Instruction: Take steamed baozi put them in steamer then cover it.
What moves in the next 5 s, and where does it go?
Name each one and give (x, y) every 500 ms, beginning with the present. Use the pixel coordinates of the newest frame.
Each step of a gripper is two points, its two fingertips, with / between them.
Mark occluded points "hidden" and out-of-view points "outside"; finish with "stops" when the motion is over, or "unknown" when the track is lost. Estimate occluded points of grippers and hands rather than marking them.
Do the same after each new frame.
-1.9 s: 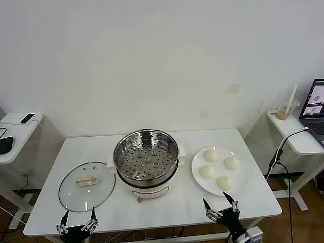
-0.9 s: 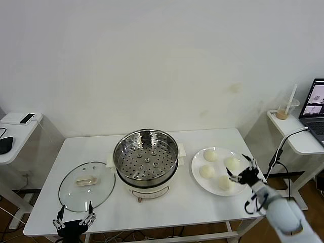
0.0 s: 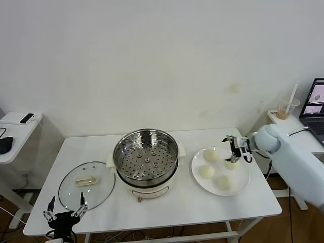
white baozi: (211, 155) (211, 155) (211, 155) (211, 155) (211, 154) (214, 144) (198, 122) (160, 127) (153, 135) (146, 143) (144, 145)
robot's left gripper: (55, 197)/(81, 192) (50, 196)/(78, 191) (49, 195)/(76, 190) (49, 194)/(76, 190) (50, 194)/(77, 190) (52, 194)/(80, 190) (51, 193)/(79, 189) (46, 192)/(74, 187) (43, 191)/(71, 185) (42, 190)/(70, 185) (40, 190)/(69, 185)
robot's right gripper: (220, 143)/(223, 160) (213, 146)/(216, 162) (211, 148)/(214, 162) (211, 150)/(213, 161) (212, 147)/(215, 158) (212, 132)/(214, 143) (183, 114)/(188, 127) (150, 127)/(158, 138) (138, 139)/(149, 147) (137, 142)/(149, 148) (139, 140)/(154, 147)

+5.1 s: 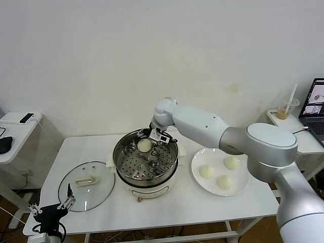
white baozi: (207, 172) (207, 172) (207, 172) (207, 172) (207, 172) (207, 172) (207, 172) (209, 167) (203, 137) (170, 128) (151, 140)
robot's left gripper: (41, 190)/(69, 184) (42, 190)/(70, 184) (46, 186)/(74, 181) (48, 185)/(76, 181) (49, 186)/(77, 183) (48, 185)/(76, 181) (47, 184)/(75, 180) (46, 184)/(74, 180) (49, 183)/(77, 180) (47, 180)/(75, 177) (45, 180)/(73, 177)
robot's right gripper: (139, 139)/(155, 146) (142, 122)/(155, 135) (177, 121)/(185, 139) (209, 140)/(215, 159) (211, 156)/(216, 173) (206, 163)/(211, 179) (205, 166)/(209, 179) (208, 156)/(211, 168) (196, 124)/(200, 138) (158, 126)/(161, 141) (136, 141)/(138, 155)

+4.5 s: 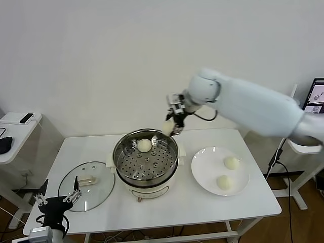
white baozi: (170, 128) (151, 140) (133, 153) (130, 157) stops
robot's right gripper: (158, 126)/(161, 141) (136, 141)/(138, 155) (129, 150)/(131, 163) (127, 147)/(130, 164) (146, 129)/(152, 147) (191, 133)/(199, 151) (222, 155)/(229, 173) (225, 168)/(231, 186) (221, 174)/(227, 191) (223, 175)/(228, 191) (224, 177)/(228, 189)

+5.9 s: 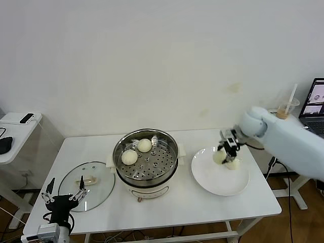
white baozi: (220, 157) (195, 159) (169, 161) (143, 162) (142, 171) stops
robot's left gripper: (54, 179)/(82, 176) (50, 181)/(78, 178) (45, 181)/(74, 178) (42, 181)/(71, 177) (41, 181)/(69, 177) (40, 180)/(69, 177) (40, 180)/(69, 176) (44, 178)/(73, 176) (48, 179)/(76, 177) (46, 180)/(75, 177) (45, 181)/(73, 178)
robot's right gripper: (215, 146)/(219, 158) (182, 126)/(187, 139) (147, 144)/(156, 155) (138, 161)/(149, 170) (136, 170)/(149, 176) (136, 166)/(154, 175) (141, 144)/(157, 156) (184, 124)/(194, 141) (228, 140)/(234, 158) (238, 150)/(242, 166) (236, 154)/(239, 169)

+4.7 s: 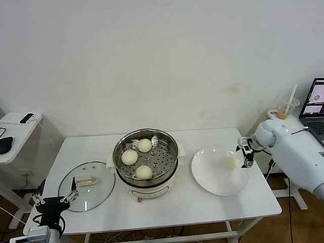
white baozi: (232, 162) (232, 162) (232, 162) (233, 162) (233, 151) (202, 135) (170, 131) (158, 145) (160, 153) (160, 156) (160, 156)
robot's left gripper: (45, 180)/(73, 178) (45, 180)/(73, 178) (45, 181)/(73, 178) (45, 180)/(73, 177) (51, 178)/(79, 176) (56, 175)/(83, 174) stops
robot's right gripper: (237, 152)/(241, 168) (234, 155)/(237, 170) (233, 157)/(235, 171) (235, 157)/(236, 168) (232, 144)/(234, 155) (200, 119)/(202, 132) (165, 126)/(167, 140) (160, 140)/(161, 154) (163, 148)/(164, 161) (162, 145)/(163, 163) (164, 134)/(164, 153)

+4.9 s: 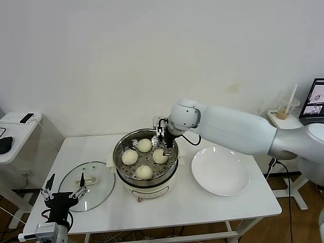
robot's left gripper: (54, 175)/(82, 174) (56, 176)/(84, 175) (59, 179)/(86, 177) (57, 181)/(82, 185) (68, 184)/(82, 195) (74, 174)/(82, 186) (75, 170)/(82, 182) (78, 167)/(83, 180) (80, 163)/(85, 176) (80, 166)/(83, 172) (80, 168)/(81, 170)
robot's right gripper: (164, 137)/(164, 155) (162, 126)/(157, 145) (177, 114)/(163, 129) (224, 136)/(204, 143) (251, 165)/(229, 167) (260, 176)/(237, 176) (263, 182)/(240, 181) (261, 186)/(238, 184) stops

